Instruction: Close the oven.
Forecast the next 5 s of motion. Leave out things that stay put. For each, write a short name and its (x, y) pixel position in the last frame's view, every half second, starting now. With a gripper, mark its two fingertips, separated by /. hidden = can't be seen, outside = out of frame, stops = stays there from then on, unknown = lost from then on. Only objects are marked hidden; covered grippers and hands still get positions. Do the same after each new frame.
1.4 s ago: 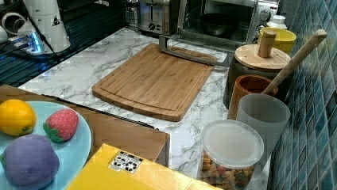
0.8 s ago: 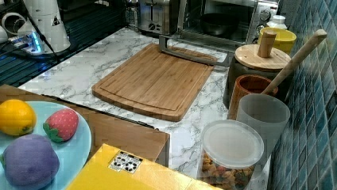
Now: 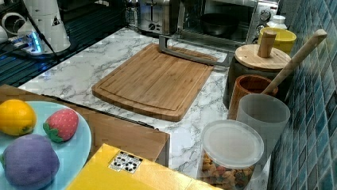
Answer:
glass toaster oven door: (202, 48) (202, 48) (202, 48) (202, 48) (202, 48) (202, 48) (202, 48) (203, 47) (205, 39) (209, 30) (214, 22)
robot gripper: outside outside outside (170, 53)/(186, 52) (172, 51)/(187, 51) (175, 49)/(189, 50) (177, 46)/(190, 49) (176, 46)/(189, 46) (180, 37)/(191, 37) outside outside

